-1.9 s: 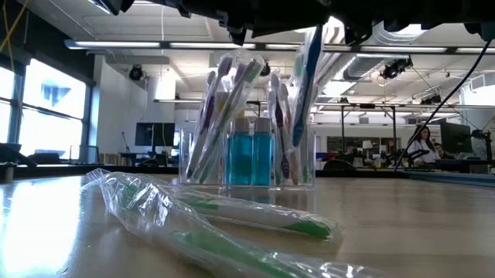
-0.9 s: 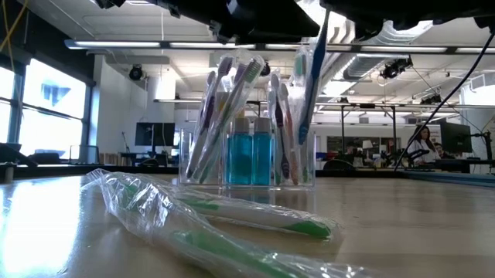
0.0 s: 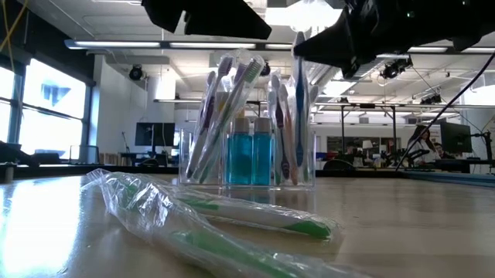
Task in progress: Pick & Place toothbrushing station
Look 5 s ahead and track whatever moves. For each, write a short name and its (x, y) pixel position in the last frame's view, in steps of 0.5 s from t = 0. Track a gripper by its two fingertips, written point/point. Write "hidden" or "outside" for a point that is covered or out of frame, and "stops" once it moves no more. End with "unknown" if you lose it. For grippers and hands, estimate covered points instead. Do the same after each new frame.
blue wrapped toothbrush: (300, 99) (299, 111) (284, 110) stops
robot's left gripper: (259, 27)/(270, 34) (257, 35)/(268, 42) (256, 38)/(266, 45) (255, 39)/(265, 46) (255, 39)/(266, 46) (254, 41)/(264, 49) (252, 47)/(261, 56) (252, 47)/(261, 55) (251, 48)/(261, 56) (248, 53)/(257, 62) (248, 54)/(257, 63)
robot's right gripper: (295, 52)/(295, 52) (291, 65)/(293, 70) (293, 47)/(295, 60) (319, 21)/(320, 34) (339, 77)/(347, 86) (316, 128)/(324, 136) (302, 160)/(311, 166) (293, 174)/(302, 177) (299, 180)/(304, 180) (308, 183)/(309, 183) (325, 165)/(326, 165)

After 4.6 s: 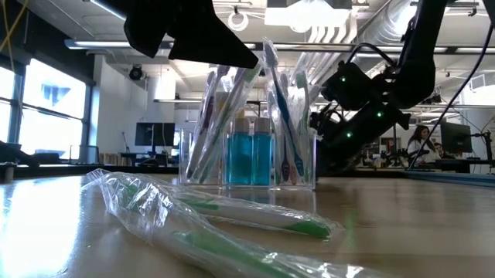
robot's left gripper: (248, 54)/(257, 62) (248, 54)/(257, 62) (249, 52)/(258, 61) outside outside outside outside outside outside outside outside
robot's right gripper: (309, 183)/(310, 183) (330, 160)/(331, 160) (349, 110)/(350, 110) (370, 13)/(370, 14) outside outside outside outside outside outside outside

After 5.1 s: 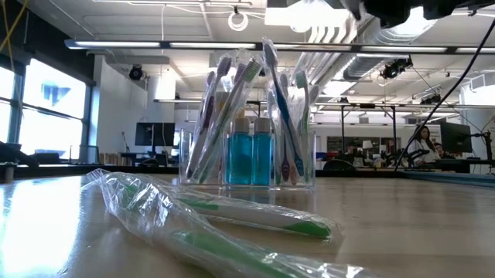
purple and white wrapped toothbrush: (350, 2) (270, 23) (204, 57) (196, 86) (199, 117) (204, 118) stops
robot's left gripper: outside outside (215, 34)/(215, 33) (204, 70)/(204, 70) (210, 105)/(212, 104) (209, 106)/(213, 104) (209, 102)/(212, 99) (195, 69)/(199, 64) (135, 49)/(132, 45) (133, 70)/(134, 69) (162, 90)/(166, 88)
robot's right gripper: outside outside outside outside outside/(350, 2) outside/(350, 3) outside/(350, 3) outside/(353, 2) outside/(351, 4) outside/(339, 10) outside

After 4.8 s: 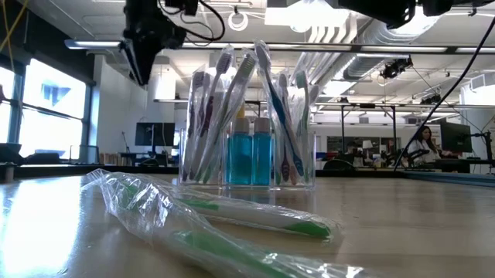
robot's left gripper: (141, 84)/(144, 83) (178, 88)/(184, 85) (172, 111)/(180, 110) (190, 122)/(198, 119) (224, 126)/(232, 123) (226, 147)/(234, 144) (228, 146)/(237, 144) (225, 158)/(233, 157) (220, 179)/(228, 179) (217, 184)/(222, 185) (216, 187)/(216, 187)
robot's right gripper: outside/(339, 2) outside outside/(313, 2) outside/(322, 1) outside outside stops

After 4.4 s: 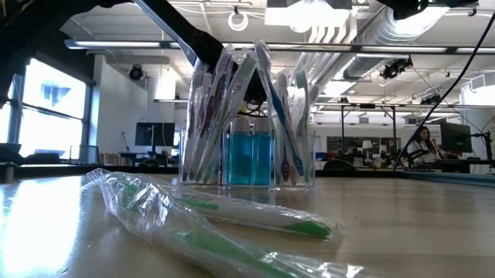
robot's left gripper: (216, 183)/(224, 184) (216, 187)/(216, 187) (216, 187)/(216, 187) (222, 182)/(222, 182) (214, 177)/(214, 177) (217, 175)/(217, 175) (225, 170)/(225, 170) (232, 154)/(232, 154) (242, 154)/(247, 154) (238, 155)/(249, 153) (235, 156)/(248, 154)

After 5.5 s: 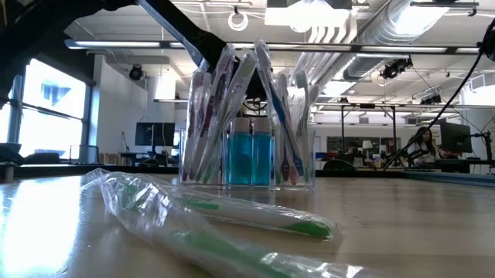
black and white wrapped toothbrush: hidden hidden hidden hidden hidden (210, 2) (187, 3) (172, 16) (184, 46) (199, 75) (204, 104)
robot's left gripper: (233, 180)/(247, 178) (224, 199)/(230, 199) (226, 194)/(226, 194) (246, 150)/(247, 149) (256, 89)/(256, 89) outside outside (172, 7)/(172, 7) (194, 44)/(194, 44) (205, 68)/(205, 67) (209, 100)/(209, 100)

